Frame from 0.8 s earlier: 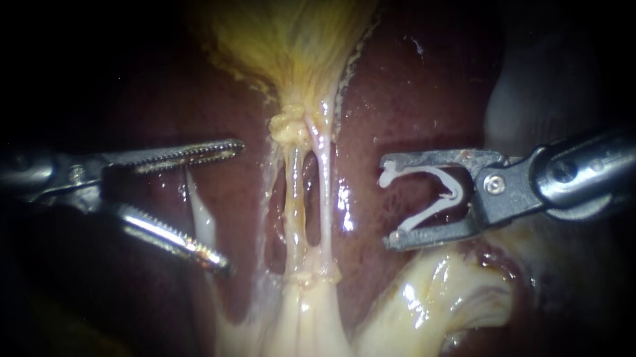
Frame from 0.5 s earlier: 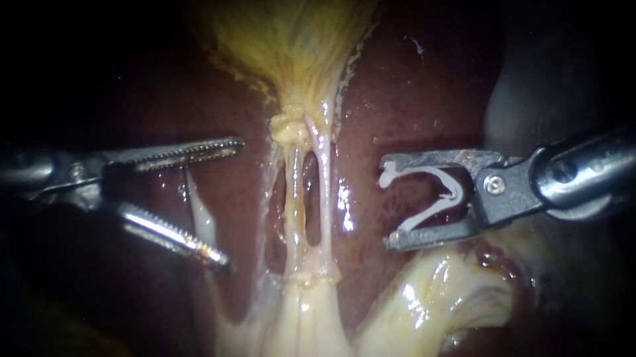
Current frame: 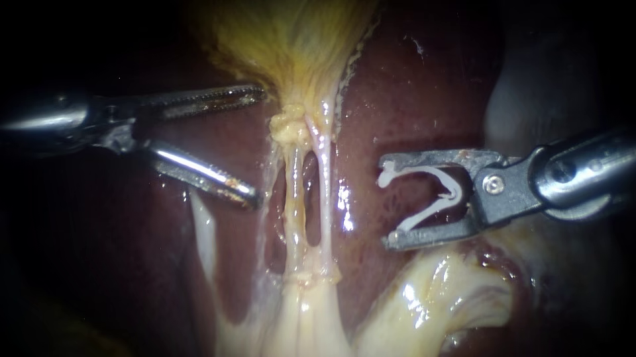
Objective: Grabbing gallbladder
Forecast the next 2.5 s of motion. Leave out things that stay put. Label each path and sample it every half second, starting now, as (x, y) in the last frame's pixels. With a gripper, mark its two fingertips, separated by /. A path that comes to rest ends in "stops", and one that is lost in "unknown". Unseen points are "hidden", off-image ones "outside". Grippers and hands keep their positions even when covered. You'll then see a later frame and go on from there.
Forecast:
left gripper: (266, 93)/(260, 200) (291, 95)/(292, 185) (309, 119)/(315, 160) (311, 142)/(313, 154) (285, 138)/(286, 150) (240, 90)/(240, 101)

